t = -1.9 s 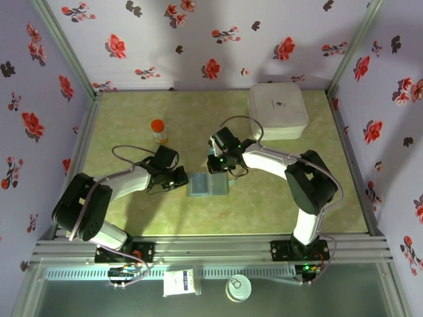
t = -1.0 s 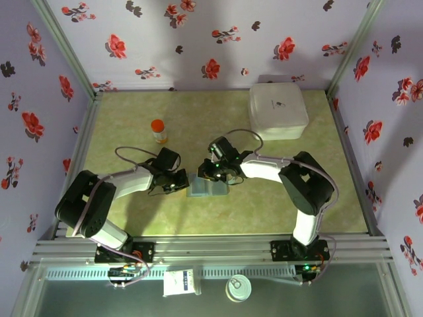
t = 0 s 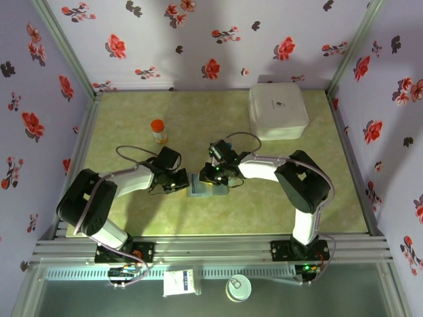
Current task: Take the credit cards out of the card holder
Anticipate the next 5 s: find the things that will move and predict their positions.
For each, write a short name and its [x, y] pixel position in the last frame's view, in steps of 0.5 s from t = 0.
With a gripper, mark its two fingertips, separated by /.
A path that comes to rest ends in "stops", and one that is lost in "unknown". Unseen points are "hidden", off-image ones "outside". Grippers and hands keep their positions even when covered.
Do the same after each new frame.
robot's left gripper: [187, 183]/[187, 183] [187, 183]/[187, 183] [186, 182]/[186, 182] [191, 179]/[194, 177] [195, 179]/[200, 177] [200, 178]/[202, 177] [201, 177]/[204, 175] [208, 173]/[215, 170] [214, 177]/[225, 173] [213, 175]/[223, 171] [196, 177]/[205, 173]
robot's right gripper: [201, 180]/[204, 182] [204, 181]/[208, 182] [205, 181]/[209, 182] [206, 181]/[209, 182] [207, 180]/[209, 182] [207, 180]/[209, 181] [211, 178]/[214, 180] [227, 170]/[231, 172] [235, 168]/[240, 170] [232, 171]/[237, 173] [214, 175]/[219, 177]

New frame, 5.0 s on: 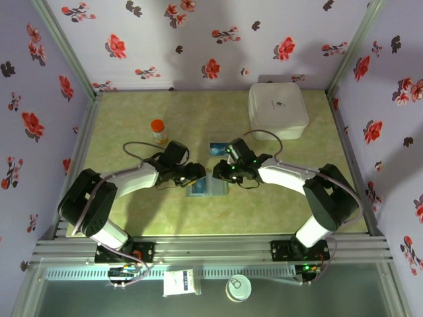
robot's left gripper: [196, 177]/[204, 173] [193, 177]/[196, 176] [192, 179]/[192, 179] [191, 179]/[192, 179] [190, 179]/[192, 178] [190, 179]/[192, 178] [190, 179]/[191, 179] [194, 178]/[194, 177] stops
robot's right gripper: [214, 175]/[219, 177] [206, 179]/[209, 180] [201, 180]/[205, 181] [202, 181]/[205, 182] [203, 180]/[207, 181] [206, 181]/[209, 182] stops

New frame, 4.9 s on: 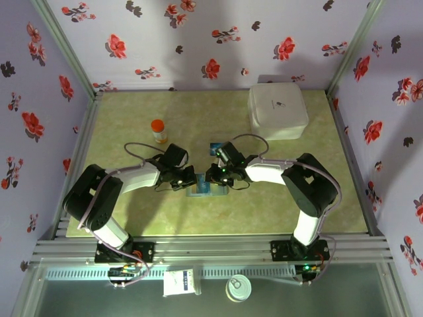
blue credit card: [203, 184] [203, 184] [203, 184] [203, 184] [206, 183] [211, 180] [218, 170] [220, 158] [221, 147] stops
robot's left gripper: [196, 180]/[196, 180] [196, 180]/[196, 180] [196, 180]/[196, 180] [196, 180]/[196, 180] [195, 180]/[195, 180] [195, 180]/[195, 180] [194, 173]/[194, 172] [189, 176]/[189, 176] [185, 176]/[185, 176] stops
robot's right gripper: [207, 180]/[210, 181] [207, 180]/[211, 182] [207, 182]/[211, 183] [206, 183]/[208, 184] [209, 183]/[210, 183] [215, 181]/[215, 181] [222, 170]/[222, 170] [233, 161]/[233, 161] [225, 146]/[225, 146] [222, 140]/[222, 140] [222, 144]/[222, 144]

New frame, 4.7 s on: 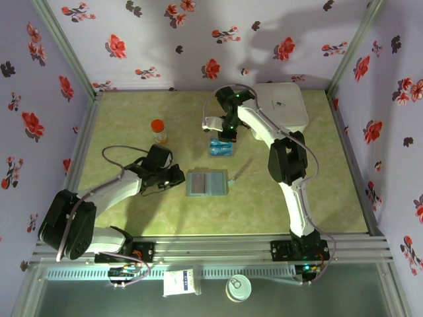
robot's right gripper: [221, 141]/[221, 141] [222, 145]/[223, 142] [223, 144]/[224, 140] [215, 165]/[217, 163] [211, 174]/[211, 174] [198, 179]/[201, 180] [198, 181]/[201, 182] [201, 181]/[204, 182] stops

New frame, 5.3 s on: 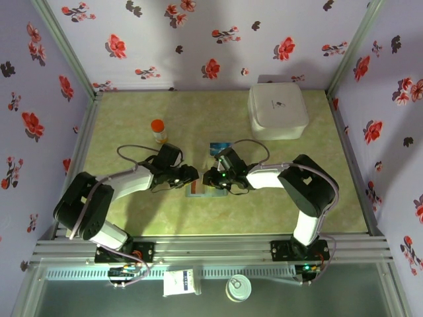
robot's left gripper: [192, 178]/[197, 175] [195, 179]/[199, 177] [198, 180]/[200, 179] [199, 179]/[201, 178] [207, 174]/[209, 174] [217, 177]/[219, 176] [221, 171]/[226, 169] [212, 171]/[217, 169] [191, 178]/[195, 176] [192, 179]/[193, 179] [190, 181]/[190, 181]
robot's right gripper: [203, 182]/[207, 183] [203, 182]/[207, 183] [203, 182]/[207, 183] [205, 178]/[208, 179] [219, 173]/[223, 175] [226, 175]/[231, 176] [228, 177]/[232, 178] [220, 179]/[224, 181] [200, 177]/[205, 177] [199, 178]/[203, 179] [200, 181]/[204, 181]

